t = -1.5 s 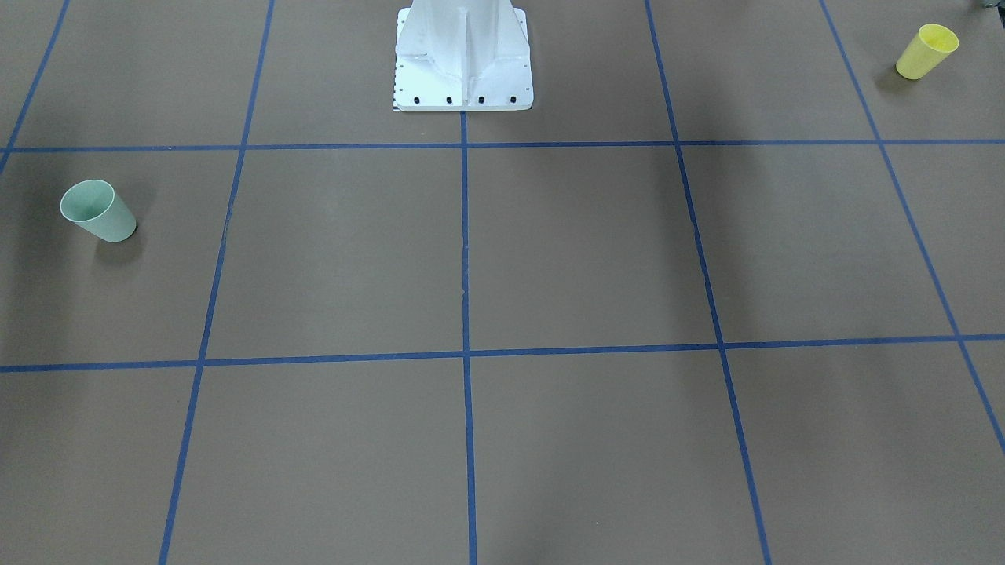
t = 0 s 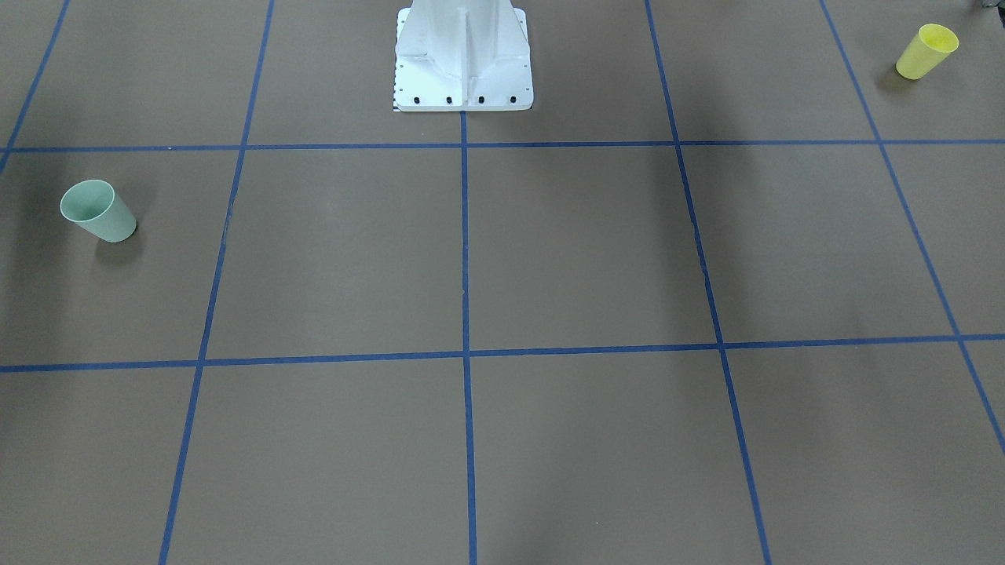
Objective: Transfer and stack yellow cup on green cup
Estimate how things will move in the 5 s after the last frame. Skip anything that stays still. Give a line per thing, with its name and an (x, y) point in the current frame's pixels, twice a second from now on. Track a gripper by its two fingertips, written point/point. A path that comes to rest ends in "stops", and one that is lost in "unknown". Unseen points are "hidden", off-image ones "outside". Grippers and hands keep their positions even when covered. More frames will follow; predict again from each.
robot's left gripper: outside outside/(975, 200) (978, 182)/(958, 219) (998, 152)/(995, 197) (973, 125)/(985, 170) (963, 97)/(989, 138) (943, 77)/(977, 112) (917, 68)/(950, 100) (908, 65)/(943, 94) (913, 61)/(948, 87) (903, 52)/(938, 77)

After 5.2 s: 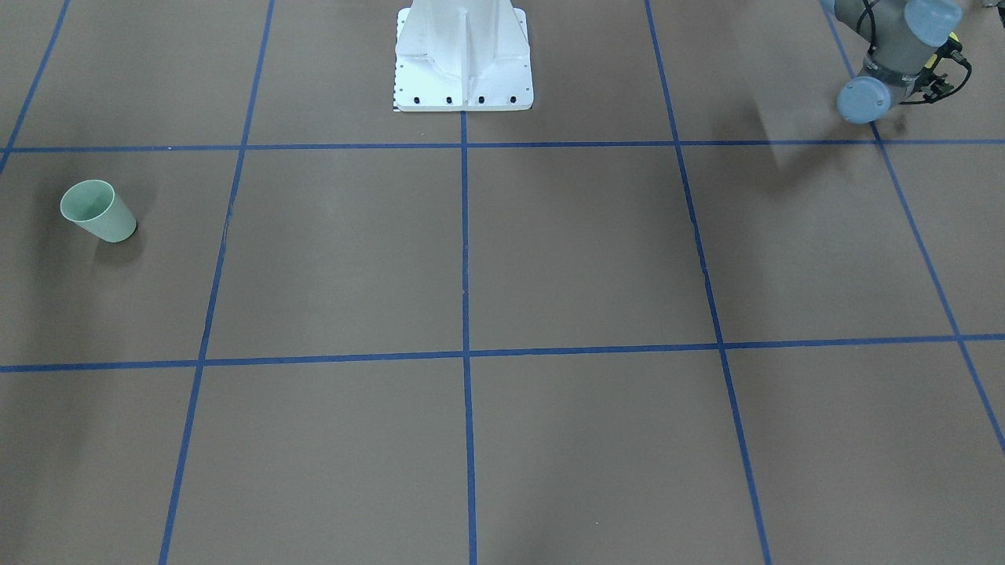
yellow cup: (927, 52) (927, 52) (927, 52) (927, 52) hidden hidden hidden hidden hidden (998, 301) (863, 336)
robot's left gripper: (902, 48)/(937, 73) (901, 43)/(935, 68) (905, 45)/(938, 70) (909, 47)/(938, 68) (925, 40)/(951, 59) (978, 33)/(1002, 55) outside outside outside outside (944, 380)/(916, 406)

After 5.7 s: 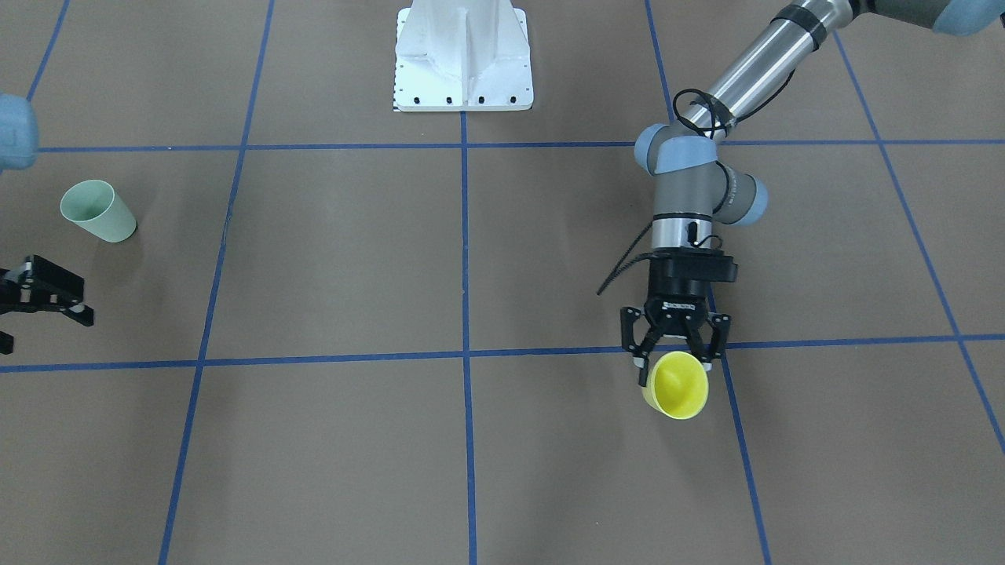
yellow cup: (675, 385) (519, 324) (466, 287) (433, 260) (426, 251) (423, 246) (421, 244) stops
robot's left gripper: (689, 391)/(642, 387) (535, 340)/(492, 322) (476, 307)/(438, 284) (450, 276)/(416, 251) (446, 270)/(412, 244) (440, 263)/(405, 237) stops
robot's right gripper: (101, 330)/(27, 357) (259, 338)/(191, 363) (355, 324)/(289, 348) (416, 283)/(355, 305) (436, 252)/(379, 273) (431, 247)/(382, 266) (423, 247)/(380, 264) (426, 244)/(386, 260) (424, 247)/(386, 265) (413, 238)/(375, 256) (416, 234)/(380, 251)

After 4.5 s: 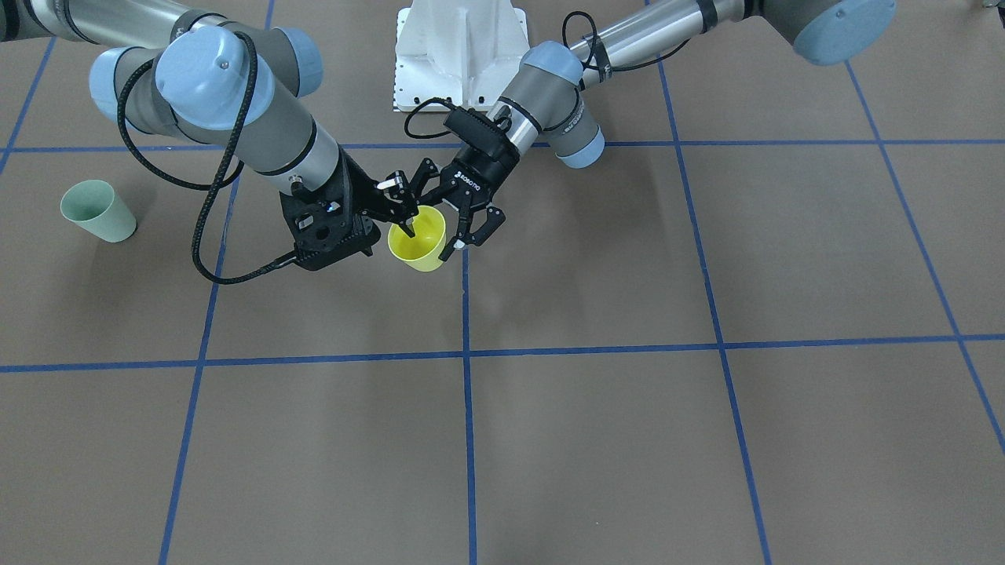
yellow cup: (418, 239) (418, 239) (417, 238) (415, 237) (413, 236) (372, 228) (270, 208) (167, 189) (113, 182) (83, 182) (61, 182)
robot's left gripper: (437, 259)/(404, 233) (437, 258)/(404, 232) (437, 258)/(404, 232) (437, 258)/(403, 232) (440, 257)/(400, 227) (449, 258)/(402, 223) (451, 258)/(403, 224) (482, 290)/(427, 261) (560, 379)/(499, 359) (618, 420)/(555, 405) (623, 421)/(560, 407)
robot's right gripper: (413, 239)/(375, 257) (416, 234)/(379, 251) (411, 239)/(387, 250) (403, 243)/(397, 246) (401, 242)/(398, 244) (377, 254)/(375, 254) (264, 250)/(262, 250) (131, 200)/(129, 200) (58, 176)/(56, 176) (32, 180)/(30, 180) (30, 191)/(27, 191)

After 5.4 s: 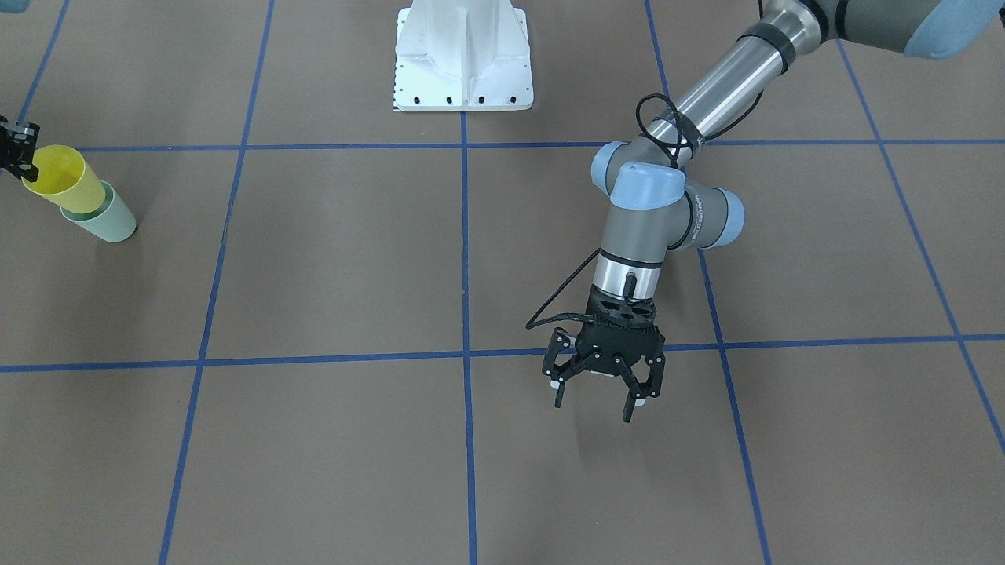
yellow cup: (66, 180) (67, 183) (71, 188) (79, 194) (88, 200) stops
robot's left gripper: (622, 420)/(559, 406) (622, 420)/(559, 406) (622, 419)/(559, 406) (627, 422)/(564, 409) (721, 447)/(654, 440) (903, 450)/(831, 444) outside outside outside outside outside
robot's right gripper: (38, 188)/(35, 189) (40, 191)/(38, 191) (43, 198)/(39, 199) (70, 202)/(22, 209) (58, 246)/outside (7, 331)/outside outside outside outside outside outside

